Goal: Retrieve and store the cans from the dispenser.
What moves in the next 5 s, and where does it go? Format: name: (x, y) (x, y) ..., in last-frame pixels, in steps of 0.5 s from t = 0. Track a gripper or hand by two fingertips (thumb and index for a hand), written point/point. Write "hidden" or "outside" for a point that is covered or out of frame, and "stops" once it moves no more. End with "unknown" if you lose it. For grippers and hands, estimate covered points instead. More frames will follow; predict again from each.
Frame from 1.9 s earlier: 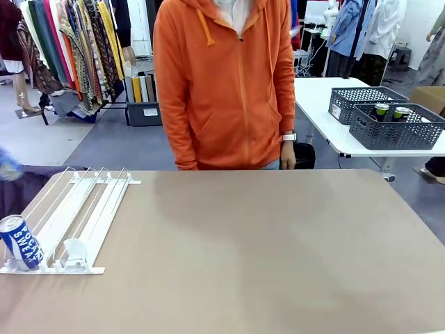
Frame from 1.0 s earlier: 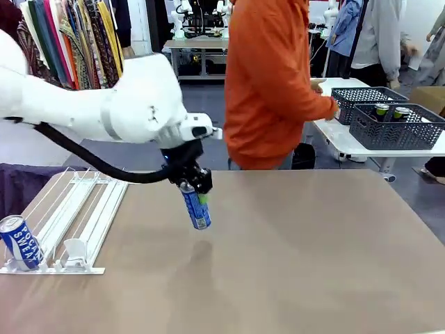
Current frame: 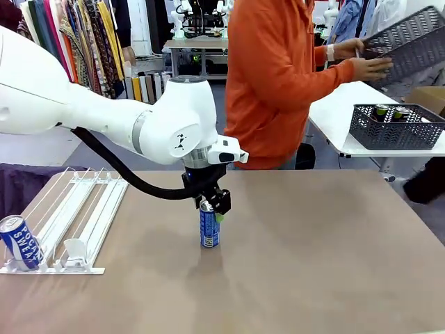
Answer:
blue Pocari Sweat can: (210, 223) (210, 223) (210, 223) (210, 223) (210, 223) (210, 223) (210, 223) (210, 223) (210, 223) (239, 207) (334, 177)
dark gray plastic basket: (403, 47) (357, 152) (361, 198) (368, 210) stops
human hand on the left: (380, 59)/(392, 60) (314, 125)/(319, 138) (313, 155)/(312, 174) (289, 153)/(291, 168) outside outside outside (235, 157)/(233, 169) (229, 193)/(219, 202) (248, 198)/(240, 209) (341, 165)/(348, 177)
human hand with wristwatch on the right: (362, 50)/(366, 54) (344, 123)/(360, 126) (359, 157)/(377, 161) (346, 158)/(358, 163) (302, 162)/(309, 166) (281, 169)/(287, 173) (288, 171)/(293, 176) outside outside outside outside
robot's left gripper: (219, 221)/(202, 209) (201, 172)/(177, 162) (27, 121)/(17, 138) outside outside outside outside (7, 208)/outside (13, 218)/outside (19, 226)/outside (26, 245)/outside

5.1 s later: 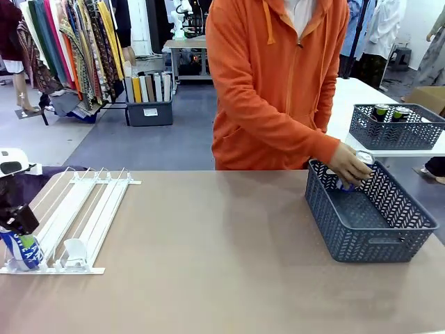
blue Pocari Sweat can: (355, 172) (355, 183) stops
blue Pocari Sweat can: (22, 243) (22, 243) (22, 243) (22, 243) (16, 233) (4, 210) hidden (0, 197) (95, 189) (201, 202) (208, 213)
human hand on the left: (362, 160)/(371, 172) (357, 169)/(368, 178) (272, 145)/(273, 157) outside outside outside outside outside outside outside outside
human hand with wristwatch on the right: outside outside (292, 173)/(297, 177) (275, 173)/(280, 178) (270, 171)/(276, 176) (270, 171)/(275, 176) (273, 173)/(278, 178) (288, 174)/(293, 179) (293, 175)/(299, 179) stops
robot's left gripper: (27, 246)/outside (30, 241)/outside (33, 238)/outside (31, 241)/(3, 239) (28, 242)/(8, 240) (8, 211)/outside outside outside (116, 180)/(98, 172) (218, 205)/(203, 196) (222, 226)/(207, 216)

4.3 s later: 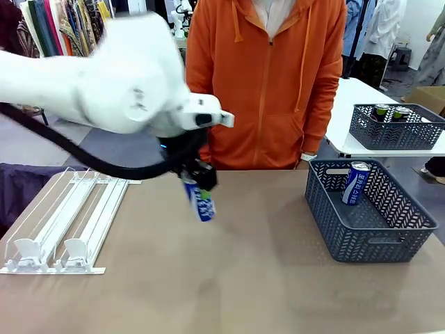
blue Pocari Sweat can: (199, 197) (205, 209) (212, 220) (217, 230) (218, 229) (218, 229) (219, 229) (270, 218) (335, 203) (349, 199) (349, 199)
human hand on the left: outside outside outside outside outside (236, 154)/(233, 161) (233, 204)/(220, 214) (280, 204)/(276, 214) (339, 188)/(350, 198) (289, 155)/(290, 161) outside
human hand with wristwatch on the right: (296, 175)/(301, 180) (296, 175)/(301, 180) (296, 175)/(301, 180) (296, 175)/(301, 180) (296, 175)/(301, 180) (296, 175)/(301, 180) (297, 171)/(302, 176) outside outside (283, 171)/(289, 175) (277, 172)/(283, 176)
robot's left gripper: (201, 195)/(185, 186) (222, 217)/(206, 208) (223, 231)/(209, 220) (225, 235)/(210, 223) (229, 218)/(205, 200) (133, 145)/(110, 143) outside outside outside stops

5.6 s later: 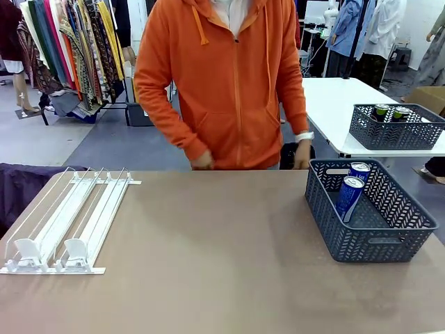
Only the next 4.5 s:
blue Pocari Sweat can: (355, 183) (354, 182) (357, 160) (378, 82) (361, 72) hidden hidden (343, 101) stops
blue Pocari Sweat can: (349, 199) (348, 198) (356, 171) (394, 82) (370, 79) (353, 102) stops
dark gray plastic basket: (368, 210) (367, 209) (372, 179) (402, 85) (381, 81) (367, 107) stops
human hand on the left: (213, 164)/(209, 170) (296, 158)/(299, 176) (326, 145)/(331, 166) (380, 75)/(388, 83) (376, 73)/(382, 81) (366, 94)/(372, 99) outside outside outside outside
human hand with wristwatch on the right: (296, 168)/(303, 170) (364, 156)/(379, 156) (360, 140)/(376, 143) (364, 67)/(378, 64) (338, 64)/(346, 61) outside outside (291, 167)/(296, 171) (280, 172)/(286, 176) (276, 172)/(282, 176)

